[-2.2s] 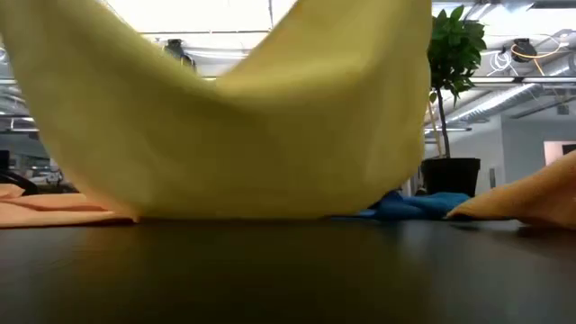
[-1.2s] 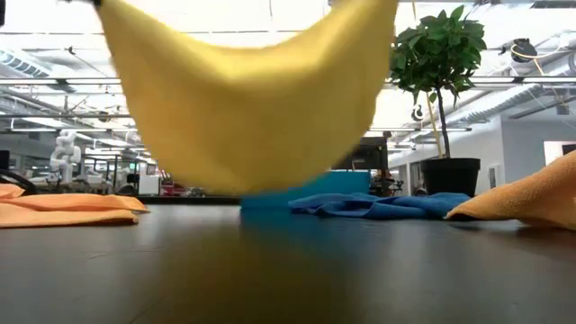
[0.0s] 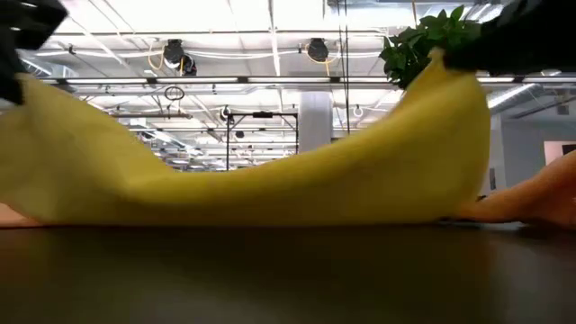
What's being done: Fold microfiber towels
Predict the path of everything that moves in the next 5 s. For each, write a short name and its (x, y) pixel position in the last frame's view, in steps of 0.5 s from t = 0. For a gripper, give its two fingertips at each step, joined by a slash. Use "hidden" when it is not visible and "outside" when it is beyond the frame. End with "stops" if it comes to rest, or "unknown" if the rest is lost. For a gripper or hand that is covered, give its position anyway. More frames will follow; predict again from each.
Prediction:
yellow microfiber towel: (252, 171) (245, 185) (260, 197) (261, 201) (264, 203) (268, 206) stops
left gripper: (21, 103)/(24, 97) (99, 140)/(103, 136) (114, 178)/(117, 175) (127, 185)/(131, 181) (137, 184)/(142, 179) (159, 157)/(165, 153) (198, 133)/(202, 129) (213, 125)/(216, 121) (256, 124)/(260, 119) (285, 143)/(289, 137) (283, 143)/(287, 136)
right gripper: (445, 65)/(443, 59) (424, 151)/(421, 146) (413, 181)/(411, 177) (408, 192)/(405, 188) (403, 190)/(399, 186) (391, 181)/(386, 178) (392, 190)/(389, 185) (359, 163)/(357, 158) (377, 156)/(373, 151) (405, 191)/(390, 187) (441, 198)/(414, 189)

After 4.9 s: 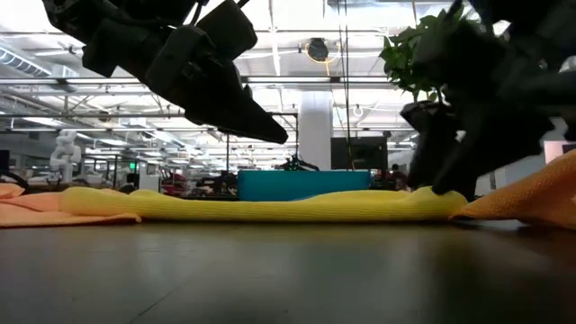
yellow microfiber towel: (268, 207) (266, 207) (266, 207) (266, 207) (265, 207) (270, 203) (272, 194) (272, 195) (272, 195) (272, 194) (261, 201)
orange microfiber towel: (536, 196) (542, 202) (546, 204) (548, 204) (542, 202) (538, 182) (527, 167) (527, 166) (527, 165) (528, 165) (538, 200)
left gripper: (284, 143)/(287, 137) (283, 141)/(286, 135) (283, 140)/(287, 134) (281, 140)/(285, 133) (281, 139)/(285, 131) (300, 151)/(304, 142) (383, 144)/(392, 134) (417, 149)/(424, 138) (416, 153)/(422, 144) (410, 160)/(416, 153) (379, 180)/(385, 173)
right gripper: (436, 193)/(410, 187) (461, 218)/(430, 198) (473, 220)/(446, 203) (478, 221)/(457, 207) (457, 221)/(453, 209) (447, 184)/(445, 178) (424, 152)/(420, 147) (425, 151)/(421, 145) (425, 149)/(421, 143) (429, 149)/(426, 143) (504, 194)/(480, 192)

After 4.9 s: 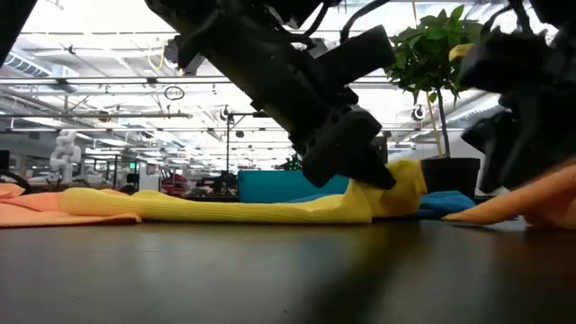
yellow microfiber towel: (261, 203) (263, 189) (264, 189) (266, 188) (267, 186) (270, 180) (270, 179) (269, 163) (260, 121) (235, 103) (201, 89)
left gripper: (390, 189)/(395, 183) (338, 143)/(346, 136) (346, 141)/(353, 134) (354, 138)/(359, 132) (356, 130)/(361, 124) (352, 114)/(357, 108) (349, 114)/(354, 107) (331, 83)/(336, 77) outside outside outside
right gripper: (506, 190)/(481, 190) (498, 210)/(476, 202) (452, 208)/(437, 195) (407, 206)/(398, 189) (388, 220)/(384, 203) (369, 211)/(366, 203) (369, 215)/(365, 208) (373, 159)/(369, 153) (378, 31)/(374, 28) outside outside

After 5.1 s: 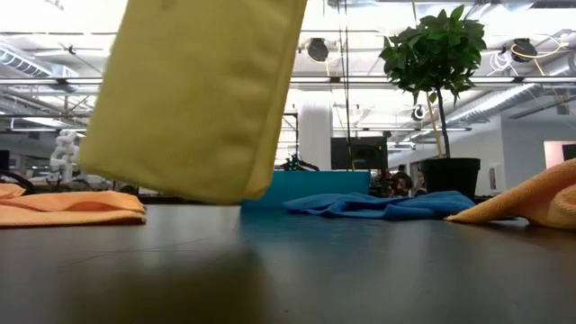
yellow microfiber towel: (193, 86) (220, 119) (226, 116) (202, 100) (167, 104) (170, 136) (186, 149) stops
right gripper: outside outside outside outside outside outside (302, 75)/(297, 69) (295, 73)/(295, 63) (267, 67)/(289, 69) (282, 63)/(280, 64) (289, 26)/(295, 50)

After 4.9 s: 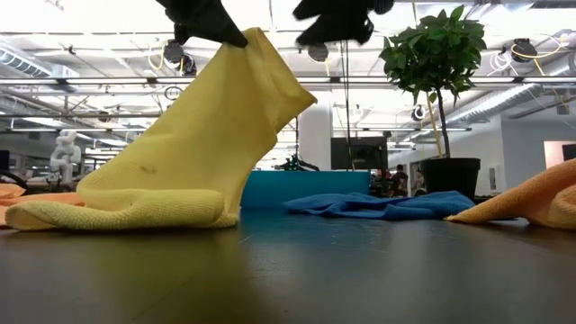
yellow microfiber towel: (186, 152) (186, 152) (187, 152) (189, 148) (190, 142) (187, 138) (184, 138) (183, 137) (184, 135) (207, 125) (225, 107)
left gripper: (243, 48)/(248, 42) (243, 48)/(248, 42) (242, 48)/(247, 42) (240, 39)/(245, 34) (240, 22)/(244, 16) (242, 8)/(246, 3) (240, 8)/(244, 3) (237, 9)/(241, 3) (238, 7)/(242, 2) outside outside
right gripper: (293, 14)/(297, 41) (273, 72)/(288, 84) (281, 93)/(287, 93) (302, 90)/(298, 85) (307, 81)/(303, 76) (293, 77)/(294, 78) (282, 86)/(293, 95) (280, 75)/(307, 94) (287, 70)/(322, 92) outside outside

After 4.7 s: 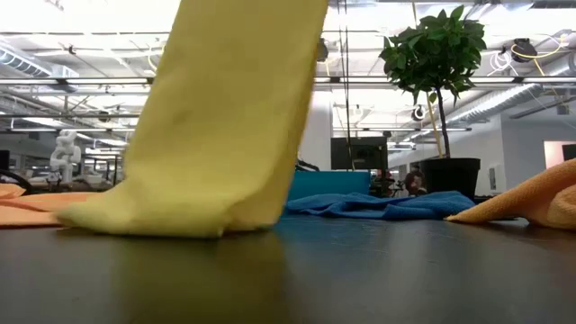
yellow microfiber towel: (222, 120) (227, 98) (245, 95) (270, 104) (295, 112) (216, 146) (217, 135) (238, 112) (248, 99) (232, 100) (196, 101)

